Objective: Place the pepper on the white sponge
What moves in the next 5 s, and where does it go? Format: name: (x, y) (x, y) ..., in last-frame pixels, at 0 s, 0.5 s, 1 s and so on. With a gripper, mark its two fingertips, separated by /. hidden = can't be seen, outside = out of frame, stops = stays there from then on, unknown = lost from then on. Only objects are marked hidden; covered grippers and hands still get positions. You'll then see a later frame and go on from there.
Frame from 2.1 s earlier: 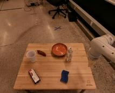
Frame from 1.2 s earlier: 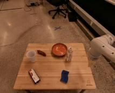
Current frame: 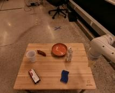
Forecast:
robot's right gripper: (88, 66)/(85, 55) (86, 67)/(83, 56) (75, 67)/(72, 57) (66, 65)/(63, 55) (58, 63)/(56, 54) (57, 63)/(55, 54) (59, 64)/(58, 55) (56, 62)/(56, 54) (51, 58)/(51, 50) (48, 57)/(48, 49) (46, 57)/(46, 50)

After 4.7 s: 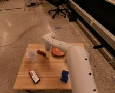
dark red pepper: (42, 53) (42, 53) (41, 53) (41, 54) (43, 54) (47, 57) (52, 62) (57, 65) (60, 69) (62, 72) (63, 74)
robot's right gripper: (47, 57)/(47, 49) (45, 57)/(45, 50) (44, 56)/(44, 51) (43, 54)/(43, 53) (46, 53)/(46, 53) (50, 56)/(50, 55) (57, 61)/(56, 60) (62, 64)/(62, 63) (64, 67)/(64, 66) (66, 71)/(66, 69) (68, 77)/(68, 69)

